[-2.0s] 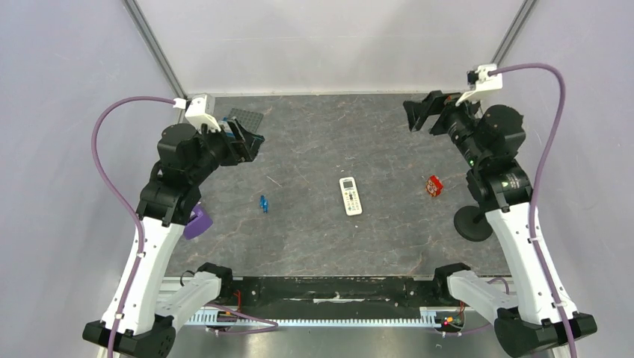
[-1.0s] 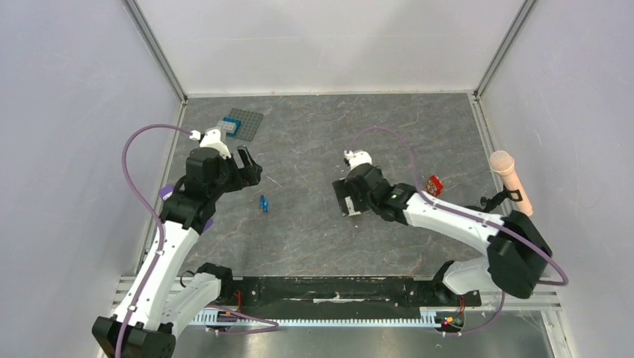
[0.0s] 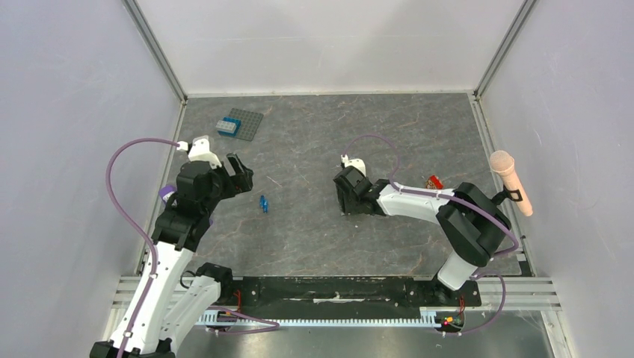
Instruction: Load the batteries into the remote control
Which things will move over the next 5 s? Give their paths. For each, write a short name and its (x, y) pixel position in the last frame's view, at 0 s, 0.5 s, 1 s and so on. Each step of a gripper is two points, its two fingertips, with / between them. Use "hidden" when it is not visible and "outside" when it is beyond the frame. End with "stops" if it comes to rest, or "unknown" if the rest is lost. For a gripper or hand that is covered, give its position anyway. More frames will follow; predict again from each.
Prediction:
white remote control: hidden (313, 186) (285, 173) (280, 171) (276, 176) (273, 176) (273, 182) (274, 179) (281, 180) (286, 183) (288, 184)
beige battery cover: hidden hidden hidden hidden hidden (280, 188) (282, 191) (285, 188) (293, 191) (298, 194) (301, 194)
robot's left gripper: (224, 177)/(250, 171) (255, 173)/(275, 174) (269, 160)/(280, 164) (278, 161)/(282, 163) (282, 161)/(282, 161) (268, 167)/(273, 158) (265, 178)/(270, 166) (265, 181)/(272, 167) (273, 163)/(277, 161) (277, 165)/(280, 166) (279, 167)/(279, 168)
robot's right gripper: (345, 208)/(359, 206) (310, 204)/(320, 200) (294, 195)/(297, 192) (292, 193)/(291, 190) (285, 198)/(285, 195) (279, 190)/(294, 179) (271, 197)/(284, 188) (278, 191)/(282, 189) (289, 189)/(290, 188) (293, 191)/(293, 191) (297, 191)/(297, 191)

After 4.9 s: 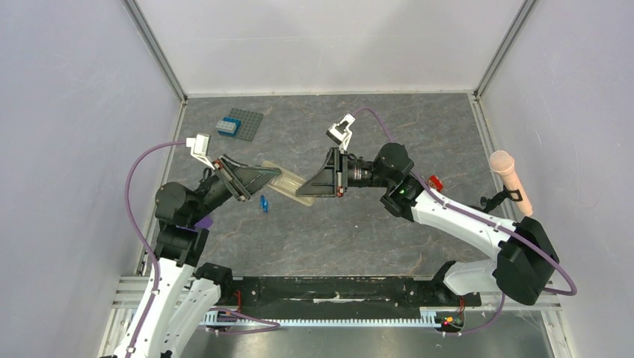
robot's right gripper: (297, 191)/(297, 192) (295, 180)/(303, 182) (319, 185)/(326, 187) (308, 194)/(311, 195) (304, 193)/(306, 194) (302, 190)/(304, 191) stops

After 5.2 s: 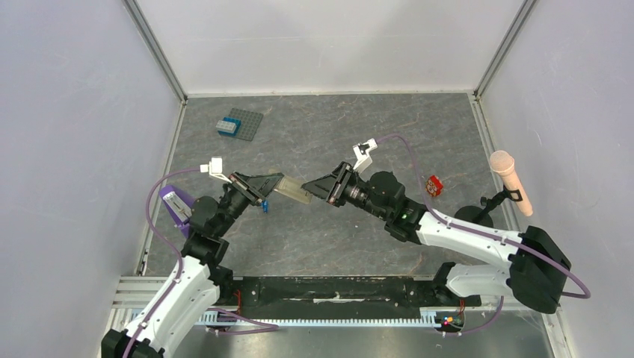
white remote control: (289, 187) (290, 188) (292, 189) (296, 190) (302, 194) (305, 195) (307, 195) (308, 196) (307, 196) (312, 206) (315, 216)
beige battery cover: (301, 195) (302, 196) (304, 197) (310, 196) (317, 199) (320, 200) (322, 201) (323, 202) (322, 202) (324, 212) (327, 221)
robot's left gripper: (279, 174)/(281, 173) (280, 174)/(281, 172) (281, 175)/(280, 172) (292, 187)/(293, 185) (294, 197)/(296, 194) (296, 195)/(297, 195) (297, 195)/(298, 194) (298, 195)/(299, 193) (298, 193)/(299, 192) (303, 208)/(305, 206) (310, 214)/(313, 213)
robot's right gripper: (303, 185)/(306, 186) (304, 188)/(319, 194) (300, 192)/(301, 193) (308, 190)/(310, 190) (315, 195)/(316, 195) (318, 195)/(319, 195) (318, 197)/(319, 197) (319, 199)/(320, 199) (319, 200)/(320, 200) (334, 196)/(349, 197) (339, 218)/(350, 220)

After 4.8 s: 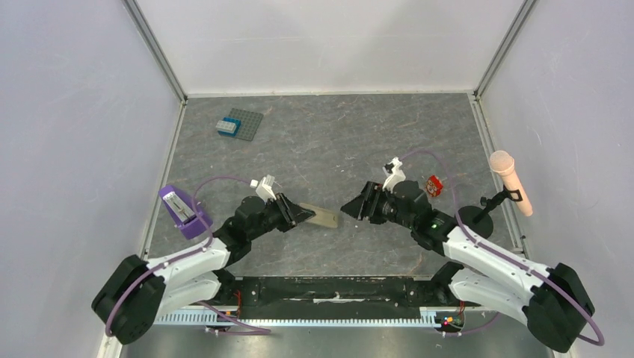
robot's right gripper: (342, 208)/(355, 210) (335, 223)/(341, 224) (329, 220)/(332, 221) (327, 217)/(332, 218) (327, 217)/(333, 218) (326, 217)/(331, 218) (326, 216)/(330, 218) (325, 215)/(328, 217) (318, 214)/(322, 215) (322, 211)/(327, 213) (327, 220)/(330, 221)

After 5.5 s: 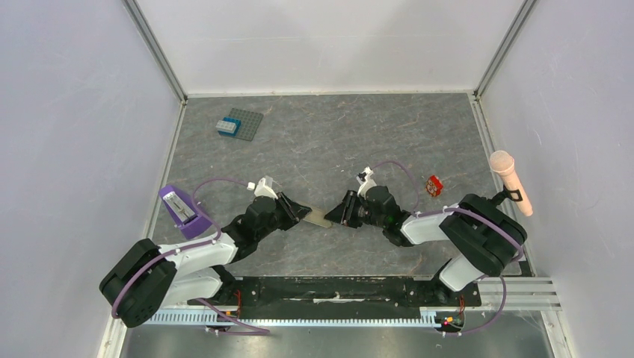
white remote control: (313, 216) (313, 214) (312, 214) (312, 214) (311, 214) (306, 213) (301, 215) (289, 216) (308, 223) (317, 231) (314, 221)
beige battery cover: (324, 221) (324, 219) (323, 219) (323, 219) (322, 218) (326, 211) (339, 215) (344, 218) hidden hidden hidden
robot's left gripper: (306, 212)/(309, 210) (306, 212)/(309, 210) (305, 212)/(308, 210) (305, 210)/(309, 208) (304, 211)/(307, 209) (300, 211)/(303, 209) (294, 212)/(298, 210) (283, 210)/(288, 209) (305, 214)/(308, 217) (314, 226)/(315, 230) (313, 214)/(316, 221)
robot's right gripper: (325, 216)/(329, 217) (326, 215)/(330, 216) (325, 215)/(328, 216) (324, 213)/(326, 215) (325, 212)/(326, 215) (326, 207)/(327, 210) (334, 202)/(337, 205) (324, 205)/(335, 205) (322, 229)/(332, 204) (324, 255)/(323, 232) (314, 244)/(314, 238)

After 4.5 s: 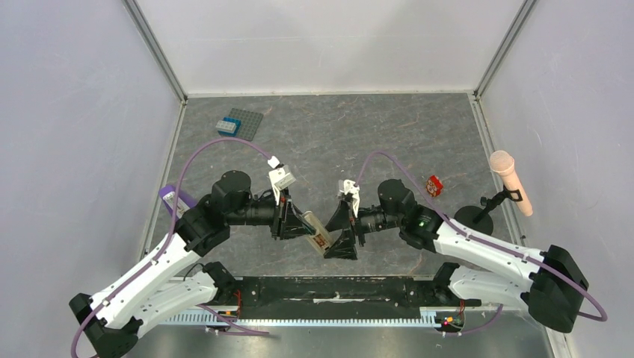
white remote control: (317, 231) (315, 222) (310, 208) (308, 210) (269, 204) (211, 195) (210, 197) (212, 200) (223, 203) (242, 210) (255, 215)
robot's left gripper: (313, 226)/(315, 230) (313, 216)/(316, 222) (308, 200)/(313, 206) (311, 196)/(314, 198) (267, 182)/(271, 182) (206, 179)/(211, 178) (205, 180)/(210, 179) (209, 185)/(215, 184) (212, 186)/(218, 186) (248, 197)/(253, 197) (256, 199)/(261, 199)
robot's right gripper: (324, 255)/(324, 231) (314, 245)/(314, 239) (306, 231)/(306, 227) (303, 233)/(303, 230) (296, 222)/(303, 211) (261, 201)/(270, 198) (259, 208)/(278, 200) (261, 201)/(272, 197) (286, 207)/(292, 205) (326, 208)/(335, 205) (323, 206)/(334, 201)

